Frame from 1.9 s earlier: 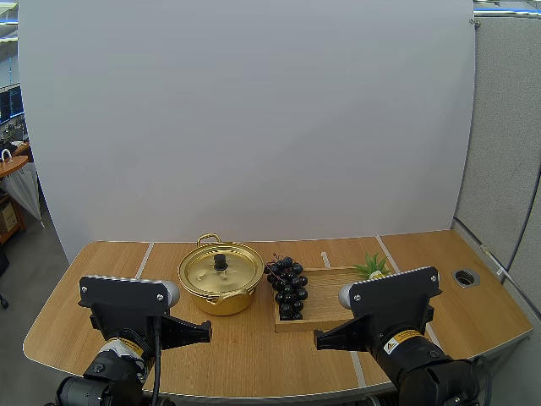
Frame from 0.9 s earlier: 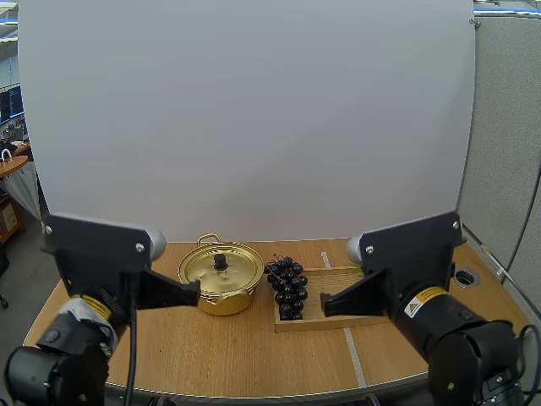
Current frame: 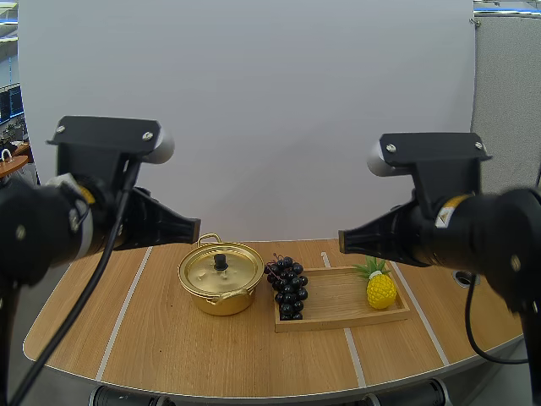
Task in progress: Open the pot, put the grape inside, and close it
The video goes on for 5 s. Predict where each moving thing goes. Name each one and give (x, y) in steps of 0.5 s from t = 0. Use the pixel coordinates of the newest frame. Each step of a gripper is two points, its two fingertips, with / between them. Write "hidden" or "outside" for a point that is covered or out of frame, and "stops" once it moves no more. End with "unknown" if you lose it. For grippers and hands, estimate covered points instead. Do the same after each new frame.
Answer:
gold pot lid with black knob: (221, 269) (221, 269) (221, 269) (221, 269) (221, 269) (221, 269) (221, 269) (219, 268) (219, 233) (216, 172) (192, 68)
left gripper: (147, 201)/(150, 202) (163, 217)/(172, 221) (178, 233)/(194, 241) (194, 246)/(213, 255) (206, 243)/(222, 251) (213, 250)/(234, 258) (215, 259)/(233, 267) (216, 263)/(225, 267) (216, 225)/(223, 229) (213, 160)/(221, 164) (187, 58)/(195, 62)
right gripper: (388, 221)/(396, 221) (375, 233)/(401, 230) (363, 245)/(406, 240) (353, 255)/(411, 248) (353, 255)/(411, 248) (353, 255)/(411, 248) (353, 255)/(411, 248) (353, 255)/(411, 248) (353, 255)/(411, 248) (353, 255)/(411, 248) (343, 253)/(403, 250)

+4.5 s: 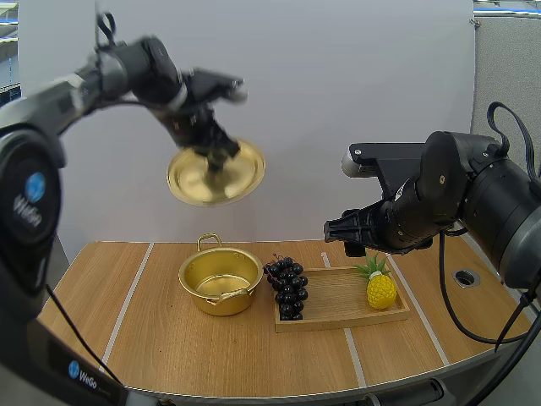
gold pot lid with black knob: (216, 172) (192, 68) (173, 11) (166, 0) stops
bunch of dark grapes: (287, 287) (287, 287) (287, 287) (287, 287) (287, 287) (287, 287) (288, 287) (289, 288) (291, 288) (293, 288) (295, 252)
left gripper: (213, 160)/(221, 164) (187, 58)/(195, 62) outside outside outside outside outside outside outside outside outside
right gripper: (353, 255)/(411, 248) (343, 253)/(403, 250) (325, 256)/(378, 254) (302, 264)/(345, 263) (285, 274)/(325, 272) (278, 277)/(316, 275) (274, 280)/(309, 278) (273, 284)/(303, 282) (276, 286)/(300, 284) (280, 288)/(297, 286) (279, 250)/(297, 247)

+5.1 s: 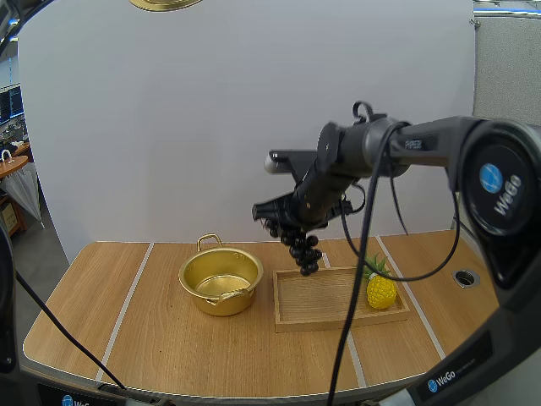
bunch of dark grapes: (296, 243) (240, 219) (230, 258) (228, 267) (226, 277) stops
right gripper: (279, 240)/(297, 238) (220, 212)/(241, 210) (213, 255)/(230, 249) (212, 268)/(229, 260) (211, 280)/(227, 271) (208, 280)/(229, 271) (202, 274)/(236, 259) (211, 238)/(243, 225) (228, 237)/(250, 228) (245, 236)/(257, 232) (257, 239)/(261, 237)

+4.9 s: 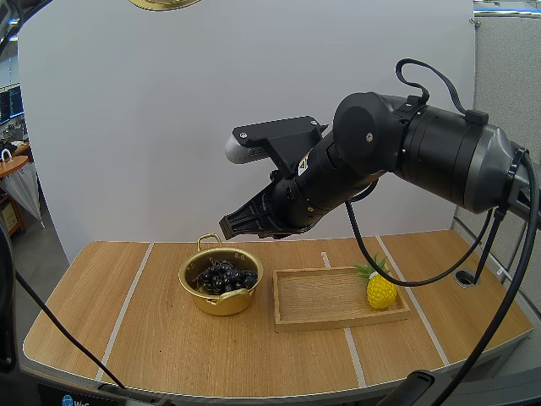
right gripper: (259, 236)/(263, 234) (251, 249)/(255, 248) (243, 263)/(247, 261) (236, 274)/(239, 272) (233, 278)/(236, 276) (228, 281)/(231, 279) (227, 269)/(231, 267) (236, 235)/(240, 232) (268, 195)/(273, 192) (320, 199)/(323, 193) (338, 248)/(337, 241)

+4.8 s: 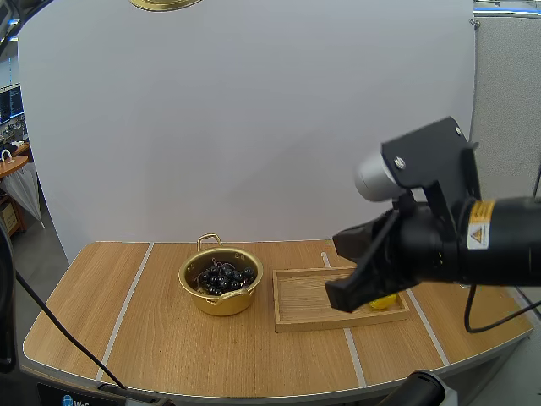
gold pot lid with black knob: (166, 0) (172, 19) (178, 38) (191, 119) (205, 215) (217, 252) (220, 262) (218, 264) (222, 266) stops
left gripper: outside outside (173, 35)/(183, 39) (186, 111)/(194, 115) (201, 206)/(209, 210) (214, 244)/(221, 248) (217, 255)/(225, 259) (215, 257)/(223, 261) (218, 261)/(226, 264) (220, 262)/(228, 266) (219, 263)/(229, 268)
right gripper: (337, 246)/(336, 239) (340, 251)/(339, 244) (343, 255)/(342, 249) stops

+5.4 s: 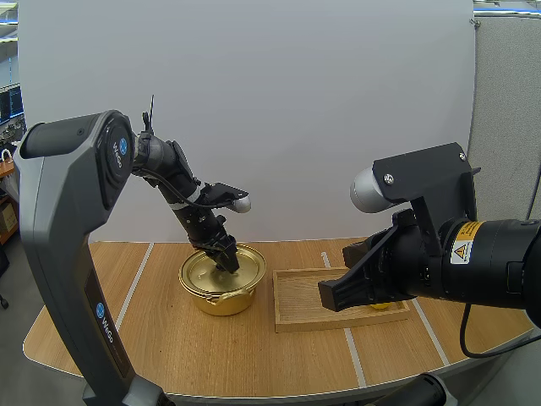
left gripper: (215, 262)/(233, 273) (211, 230)/(233, 242) (176, 156)/(221, 180) (141, 82)/(209, 119) (79, 96)/(170, 139) (69, 197)/(151, 214) (86, 201)/(150, 204) (117, 246)/(160, 247) (139, 278)/(162, 278) (147, 291)/(154, 291) (149, 293)/(152, 293)
right gripper: (345, 256)/(344, 250) (345, 256)/(344, 250) (351, 252)/(351, 246) (357, 249)/(359, 242) (359, 234)/(363, 229) (360, 208)/(364, 203) (358, 228)/(362, 225) (359, 266)/(362, 265) (360, 292)/(363, 291) (362, 297)/(366, 297) (363, 299)/(366, 298)

